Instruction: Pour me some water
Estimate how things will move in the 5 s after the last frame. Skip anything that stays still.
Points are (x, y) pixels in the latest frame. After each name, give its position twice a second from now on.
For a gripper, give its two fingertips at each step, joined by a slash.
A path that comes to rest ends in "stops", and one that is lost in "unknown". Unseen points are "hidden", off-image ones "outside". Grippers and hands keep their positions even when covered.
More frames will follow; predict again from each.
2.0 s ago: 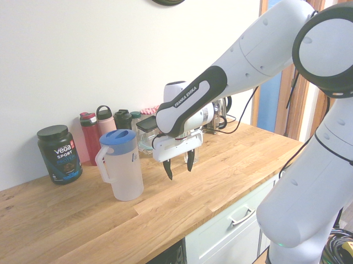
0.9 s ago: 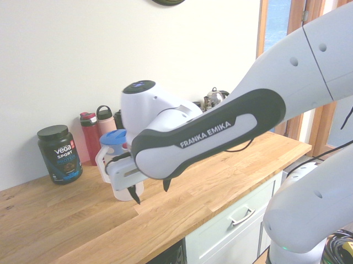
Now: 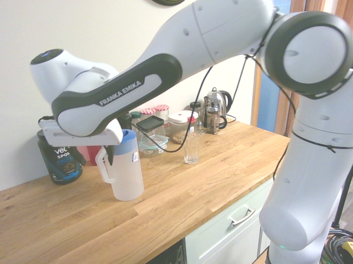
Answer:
translucent pitcher with blue lid: (122, 164) (122, 164) (122, 164) (121, 165) (118, 162) (117, 157) (127, 154) (159, 157) (191, 158) (220, 145) (230, 139)
robot gripper: (85, 166)/(111, 166) (87, 167)/(111, 166) (91, 166)/(113, 165) (93, 166)/(105, 166) (94, 165)/(103, 167) (99, 162)/(109, 164) (115, 156)/(124, 156) (158, 153)/(164, 152) (200, 149)/(204, 146) (231, 138)/(234, 134) (242, 131)/(245, 128)

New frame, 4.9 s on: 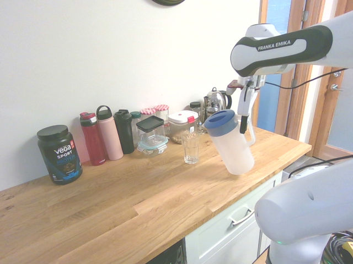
translucent pitcher with blue lid: (230, 141) (230, 133) (224, 128) (222, 125) (217, 120) (218, 119) (217, 117) (220, 127) (219, 129) (216, 129) (188, 120)
robot gripper: (242, 134)/(245, 130) (242, 124)/(244, 121) (234, 119)/(236, 116) (227, 116)/(229, 112) (220, 110)/(222, 107) (219, 110)/(221, 107) (223, 108)/(225, 106) (228, 120)/(230, 117) (226, 125)/(230, 122) (222, 129)/(227, 127) (190, 124)/(196, 122)

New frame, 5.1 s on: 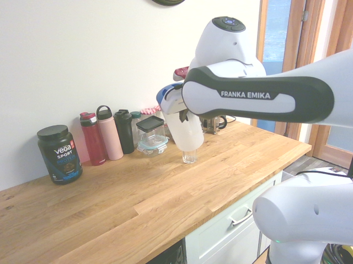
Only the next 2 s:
translucent pitcher with blue lid: (181, 117) (146, 145) (124, 163) (116, 162) (120, 162)
robot gripper: (182, 123)/(188, 121) (146, 151)/(151, 149) (121, 165)/(127, 164) (114, 166)/(119, 164) (113, 166)/(125, 161)

